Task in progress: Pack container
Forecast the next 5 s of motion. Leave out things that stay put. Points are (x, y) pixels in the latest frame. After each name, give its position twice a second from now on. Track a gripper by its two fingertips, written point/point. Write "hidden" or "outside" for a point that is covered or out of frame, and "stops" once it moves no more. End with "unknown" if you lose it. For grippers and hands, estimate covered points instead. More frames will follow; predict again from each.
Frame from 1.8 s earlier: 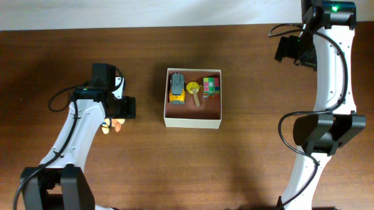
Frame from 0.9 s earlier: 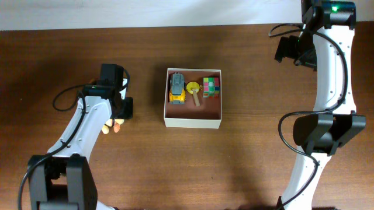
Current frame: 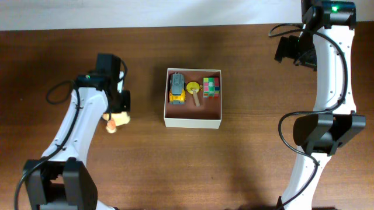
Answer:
yellow plush duck: (113, 119) (130, 95) (175, 101) (180, 105) (185, 108) stops
brown plush animal: (104, 92) (104, 92) (104, 92) (104, 92) (104, 92) (104, 92) (104, 92) (104, 92) (104, 92) (105, 93) (115, 88)
robot's left gripper: (117, 109)/(117, 109) (138, 80)/(138, 80) (179, 83)/(179, 83) (185, 93)/(185, 93) (181, 94)/(182, 94) (172, 91)/(192, 94) (118, 69)/(139, 64) (93, 82)/(115, 76) (100, 89)/(122, 85) (109, 90)/(116, 89) (114, 92)/(114, 92)

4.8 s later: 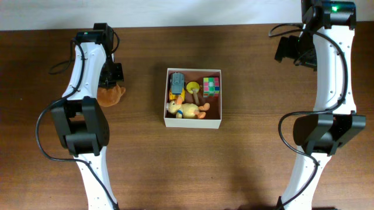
brown plush animal: (106, 93) (127, 80) (150, 64) (182, 85) (202, 99) (202, 101) stops
robot's left gripper: (112, 89)/(112, 89) (126, 86)/(126, 86) (149, 62)/(149, 63) (193, 79)/(194, 80) (204, 96)/(204, 96) (208, 97)/(208, 97) (201, 98)/(217, 102) (206, 91)/(212, 93) (200, 92)/(200, 92) (202, 97)/(202, 97) (204, 99)/(204, 99)

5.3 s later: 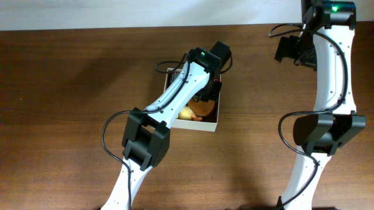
robot's left gripper: (204, 99)/(204, 99) (203, 101)/(203, 101) (199, 82)/(200, 82) (161, 63)/(166, 62) (118, 56)/(148, 51) (65, 48)/(99, 43) (36, 45)/(78, 39) (65, 97)/(103, 95) (83, 124)/(117, 123) (95, 132)/(126, 133) (96, 133)/(127, 134)

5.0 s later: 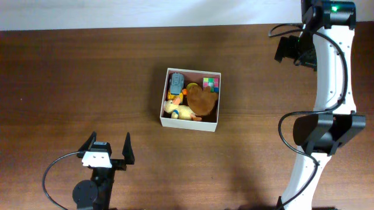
robot's right gripper: (281, 61)/(311, 68) (281, 61)/(311, 68) (281, 61)/(311, 68) (281, 55)/(313, 62) (297, 61)/(337, 71) (302, 79)/(340, 88) (283, 113)/(315, 118) (275, 121)/(304, 125) (268, 123)/(296, 125) (263, 128)/(293, 128) (263, 128)/(293, 128)

